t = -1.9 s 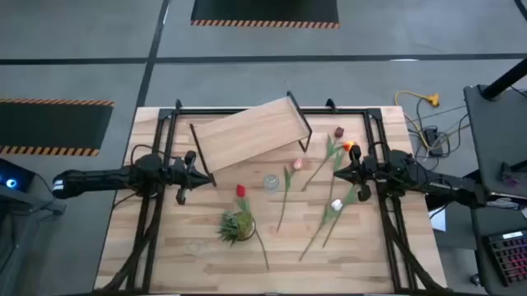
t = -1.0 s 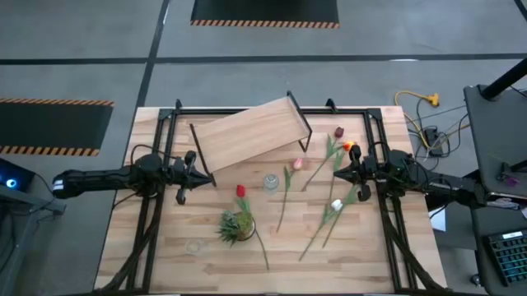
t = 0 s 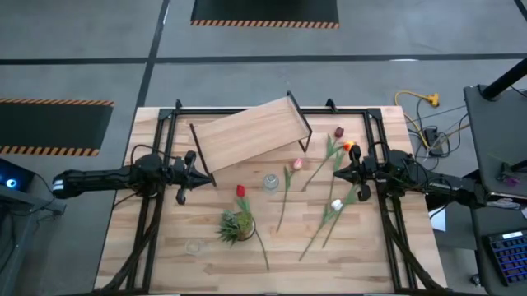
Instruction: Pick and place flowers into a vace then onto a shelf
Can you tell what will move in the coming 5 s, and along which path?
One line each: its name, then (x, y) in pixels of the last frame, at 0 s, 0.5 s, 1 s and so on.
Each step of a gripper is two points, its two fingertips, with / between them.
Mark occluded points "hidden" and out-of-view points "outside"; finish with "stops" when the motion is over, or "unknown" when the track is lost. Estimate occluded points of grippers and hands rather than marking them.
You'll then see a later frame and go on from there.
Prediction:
robot's right gripper: (333, 174)/(333, 174) (333, 174)/(333, 174) (333, 174)/(333, 174) (333, 174)/(333, 174) (333, 174)/(333, 174) (333, 174)/(333, 174) (333, 174)/(333, 174) (333, 174)/(333, 174) (338, 160)/(338, 160) (340, 155)/(339, 146) (324, 151)/(324, 144)

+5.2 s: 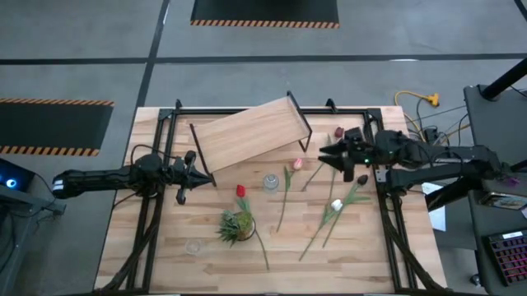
yellow-orange tulip: (338, 171) (338, 171) (338, 171) (338, 171) (338, 171) (338, 171) (337, 171) (334, 169) (334, 165) (332, 161) (302, 153)
black tulip: (348, 205) (348, 205) (348, 205) (348, 205) (348, 205) (348, 205) (348, 205) (350, 206) (361, 210) stops
robot's right gripper: (317, 159)/(318, 152) (314, 169)/(319, 164) (341, 170)/(350, 167) (339, 172)/(349, 170) (333, 175)/(343, 174) (329, 174)/(338, 173) (330, 177)/(339, 175) (332, 176)/(333, 175) (336, 174)/(336, 174) (332, 170)/(332, 170) (300, 166)/(300, 165)

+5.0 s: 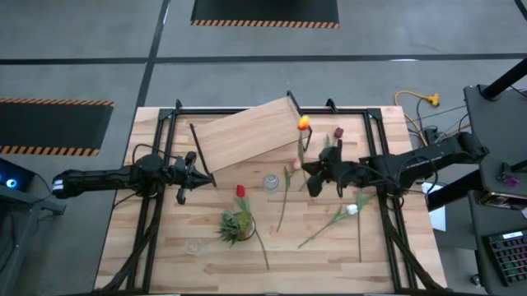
yellow-orange tulip: (302, 153) (286, 148) (279, 149) (273, 154) (268, 161) (275, 163) (282, 165) (290, 167) (287, 165) (284, 164) (279, 167)
robot's right gripper: (300, 166)/(300, 165) (279, 159)/(279, 159) (271, 159)/(271, 159) (267, 163)/(267, 163) (264, 168)/(264, 168) (264, 169)/(265, 168) (268, 166)/(274, 158) (281, 168)/(288, 157) (278, 167)/(286, 153) (274, 170)/(284, 154) (269, 172)/(280, 152)

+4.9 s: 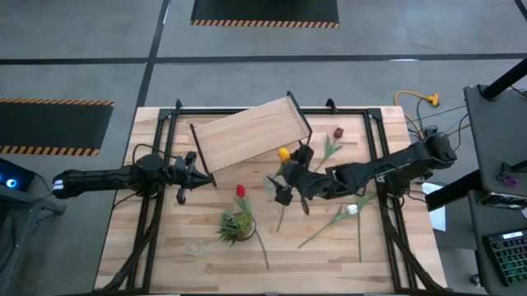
yellow-orange tulip: (279, 167) (281, 169) (282, 171) (283, 175) (285, 180) stops
robot's right gripper: (268, 174)/(278, 154) (274, 170)/(286, 151) (270, 161)/(283, 141) (275, 146)/(292, 128) (310, 174)/(329, 164) (329, 206)/(348, 196) (345, 210)/(366, 204) (333, 219)/(353, 215) (329, 227)/(339, 210) (325, 217)/(345, 216) (324, 219)/(344, 225)

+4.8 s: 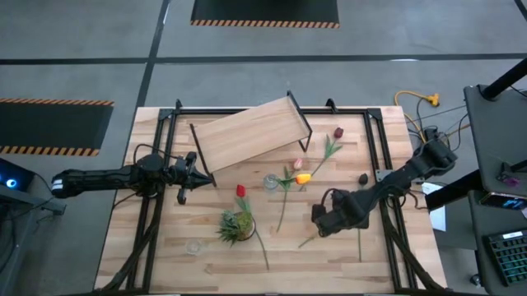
yellow-orange tulip: (288, 180) (288, 180) (288, 180) (288, 180) (288, 180) (288, 180) (288, 178) (288, 172) (288, 166) stops
white tulip: (332, 224) (332, 224) (332, 224) (331, 224) (331, 223) (318, 218) (300, 209) (290, 196) (279, 184) (265, 169) (264, 168)
robot's right gripper: (324, 219)/(343, 222) (322, 222)/(341, 228) (324, 219)/(341, 225) (330, 225)/(335, 225) (333, 227)/(333, 227) (322, 222)/(322, 222) (289, 218)/(289, 218) (263, 201)/(263, 201) (263, 182)/(263, 181) (261, 168)/(261, 168) (261, 167)/(261, 166)

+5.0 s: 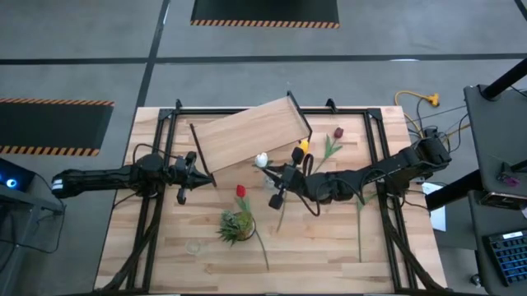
robot's right gripper: (261, 167)/(261, 166) (262, 168)/(263, 168) (263, 170)/(263, 170) (260, 174)/(260, 174) (260, 175)/(261, 174) (260, 185)/(264, 175) (289, 190)/(296, 181) (322, 211)/(331, 205) (344, 219)/(354, 213) (349, 218)/(362, 214) (353, 213)/(366, 210)

